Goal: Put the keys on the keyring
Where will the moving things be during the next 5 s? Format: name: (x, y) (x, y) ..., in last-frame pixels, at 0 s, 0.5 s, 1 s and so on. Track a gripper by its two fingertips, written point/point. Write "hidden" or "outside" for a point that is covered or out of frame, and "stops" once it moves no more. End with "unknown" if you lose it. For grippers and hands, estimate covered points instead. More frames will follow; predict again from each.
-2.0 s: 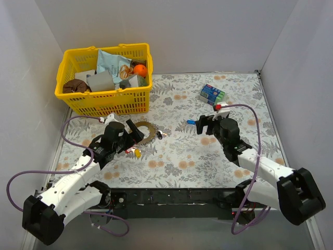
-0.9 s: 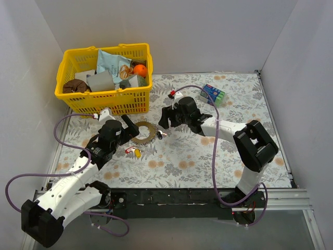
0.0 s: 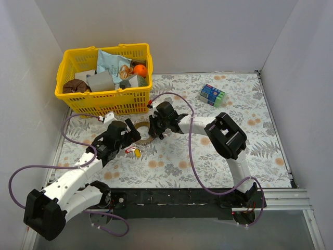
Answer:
large metal keyring disc: (144, 133) (149, 137) (157, 143) (158, 143) (158, 143) (158, 143) (158, 143) (158, 143) (158, 145) (160, 149) (161, 152)
key with black tag: (161, 136) (167, 141) (174, 150) (174, 150) (174, 150) (174, 150) (174, 150) (174, 150) (173, 154) (170, 163) (167, 168)
key with red tag: (130, 150) (131, 148) (138, 147) (138, 147) (138, 147) (138, 147) (138, 147) (138, 147) (139, 147) stops
robot's left gripper: (122, 142)/(138, 133) (125, 142)/(141, 134) (128, 143)/(144, 135) (131, 137)/(148, 129) (141, 137)/(157, 128) (135, 136)/(151, 128) (139, 134)/(153, 129) (141, 137)/(154, 132) (145, 137)/(158, 132) (144, 133)/(158, 128) (140, 131)/(155, 127)
robot's right gripper: (149, 133)/(149, 133) (155, 139)/(155, 139) (163, 145)/(163, 145) (164, 132)/(164, 132) (165, 121)/(165, 121) (179, 130)/(179, 130) (172, 131)/(172, 131) (172, 132)/(172, 132) (172, 138)/(172, 138) (176, 146)/(176, 146) (176, 150)/(176, 150)

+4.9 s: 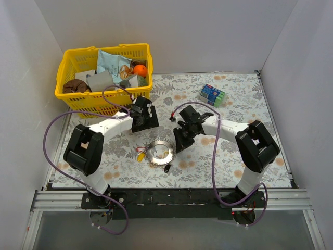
key with black tag: (167, 168) (167, 168) (167, 168) (168, 168) (165, 169) (157, 167) (154, 166) stops
key with red tag: (140, 149) (140, 149) hidden hidden hidden hidden hidden hidden (152, 133) (152, 133) hidden
key with yellow tag: (141, 156) (141, 156) (141, 157) hidden hidden hidden hidden (146, 138) hidden hidden hidden
robot's left gripper: (140, 130)/(156, 126) (138, 139)/(152, 135) (142, 156)/(152, 151) (145, 158)/(155, 152) (147, 152)/(157, 147) (147, 145)/(158, 141) (148, 141)/(159, 138) (142, 138)/(154, 136) (140, 149)/(152, 144) (144, 151)/(155, 146) (146, 149)/(156, 145)
robot's right gripper: (177, 151)/(177, 151) (177, 136)/(177, 136) (177, 140)/(177, 140) (178, 146)/(178, 146) (177, 152)/(178, 152) (177, 156)/(177, 156) (172, 159)/(172, 159) (172, 150)/(172, 150) (179, 140)/(179, 140) (179, 141)/(179, 141) (177, 147)/(177, 147)

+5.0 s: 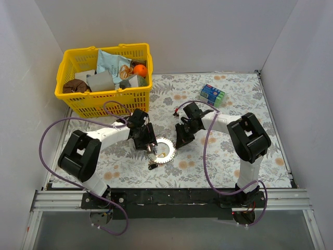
key with black tag: (153, 166) (150, 164) (148, 160) (148, 160) (148, 160) (148, 160) (148, 159) (148, 159) (146, 156) (144, 154) (143, 153)
key with red tag: hidden hidden hidden (162, 130) (162, 129) (162, 129) (162, 129) (162, 129) (167, 130) (170, 132) (170, 131)
robot's left gripper: (147, 148)/(156, 144) (149, 143)/(158, 140) (151, 138)/(161, 135) (154, 133)/(163, 130) (148, 138)/(158, 135) (143, 149)/(153, 145) (146, 150)/(156, 146) (147, 147)/(156, 144) (148, 142)/(156, 139) (149, 136)/(158, 134) (148, 131)/(159, 130)
robot's right gripper: (176, 147)/(177, 147) (177, 150)/(177, 150) (176, 154)/(176, 154) (175, 156)/(176, 156) (172, 146)/(172, 146) (179, 141)/(179, 141) (179, 144)/(179, 144) (177, 149)/(178, 149) (177, 155)/(177, 155) (174, 160)/(174, 160) (169, 154)/(177, 151)

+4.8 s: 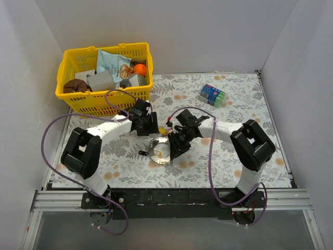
robot's left gripper: (149, 134)/(159, 133) (145, 124)/(160, 123) (149, 125)/(164, 127) (155, 128)/(168, 129) (163, 131)/(173, 132) (172, 138)/(178, 139) (173, 140)/(179, 142) (171, 139)/(178, 140) stops
robot's right gripper: (170, 158)/(174, 157) (178, 141)/(188, 138) (180, 138)/(187, 136) (179, 138)/(183, 137) (177, 136)/(180, 136) (178, 139)/(180, 139) (179, 144)/(179, 144) (176, 146)/(176, 146) (177, 143)/(177, 143) (174, 141)/(174, 141) (172, 138)/(172, 138)

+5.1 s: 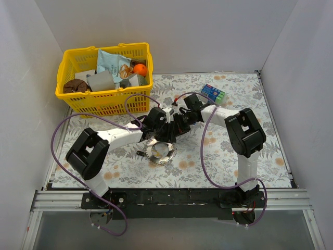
robot's left gripper: (169, 140)/(176, 141) (169, 140)/(175, 141) (168, 140)/(175, 141) (167, 140)/(175, 142) (166, 142)/(173, 144) (166, 142)/(173, 144) (165, 141)/(173, 142) (163, 140)/(170, 140) (163, 136)/(168, 136) stops
robot's right gripper: (171, 137)/(171, 137) (173, 136)/(173, 136) (176, 145)/(176, 145) (174, 143)/(174, 143) (171, 140)/(171, 140) (168, 135)/(168, 135) (168, 134)/(168, 134) (171, 135)/(171, 135) (172, 138)/(172, 138) stops

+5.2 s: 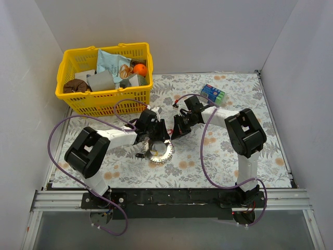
large metal keyring disc: (159, 149) (158, 149) (158, 149) (158, 149) (158, 149) (158, 149) (158, 149) (158, 147) (163, 145) (167, 144) (170, 142)
key with black tag: (140, 155) (140, 155) (140, 155) (140, 155) (140, 155) (140, 155) (139, 156) (140, 155) (148, 152) (155, 150) (159, 147)
robot's left gripper: (165, 138)/(169, 137) (164, 136)/(169, 136) (164, 133)/(169, 133) (165, 129)/(169, 130) (165, 133)/(169, 134) (166, 135)/(169, 136) (166, 136)/(168, 136) (166, 132)/(168, 132) (169, 128)/(170, 128) (170, 130)/(171, 131) (171, 128)/(172, 129)
robot's right gripper: (172, 138)/(172, 138) (172, 138)/(172, 138) (174, 135)/(174, 135) (175, 134)/(175, 134) (175, 135)/(175, 135) (176, 136)/(176, 136) (176, 135)/(176, 135) (177, 129)/(178, 129) (172, 121)/(178, 117) (173, 129)/(176, 126) (172, 131)/(173, 128)

